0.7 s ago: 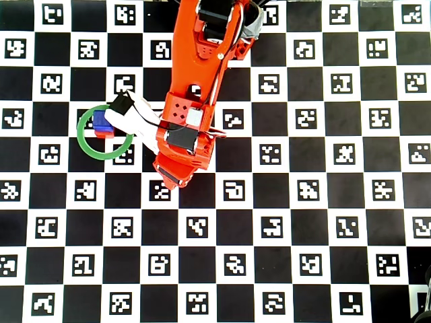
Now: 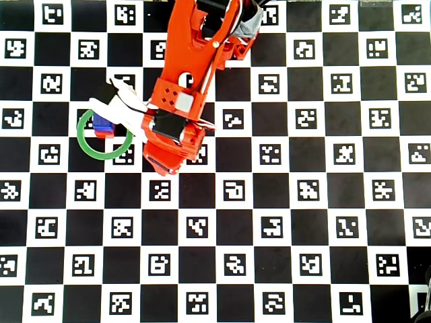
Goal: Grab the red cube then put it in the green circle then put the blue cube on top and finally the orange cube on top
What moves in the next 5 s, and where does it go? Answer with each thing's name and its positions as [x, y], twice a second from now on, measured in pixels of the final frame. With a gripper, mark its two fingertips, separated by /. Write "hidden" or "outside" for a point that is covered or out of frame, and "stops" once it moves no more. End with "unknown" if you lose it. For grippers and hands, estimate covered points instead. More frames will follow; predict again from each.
orange cube: hidden hidden [109, 121] [101, 116] [96, 118] [98, 117] stops
red robot gripper: [164, 172]/[172, 154] [138, 154]/[144, 135] [113, 136]/[115, 116] [100, 129]/[101, 108] [95, 131]/[95, 110] [98, 131]/[98, 110] [99, 131]/[98, 110] [99, 138]/[98, 110] [100, 150]/[100, 111] [106, 152]/[104, 112] [115, 155]/[116, 114]

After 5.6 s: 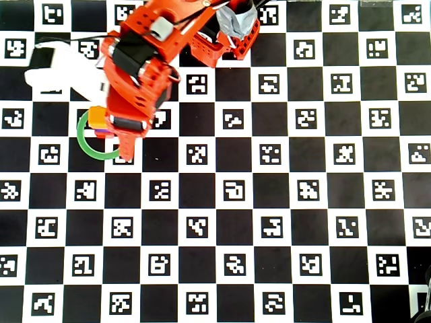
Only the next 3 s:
red robot gripper: [127, 159]/[133, 118] [166, 156]/[171, 126] [198, 152]/[202, 133] [202, 140]/[204, 138] [207, 136]/[204, 135] [209, 131]/[205, 131] [208, 120]/[204, 120]

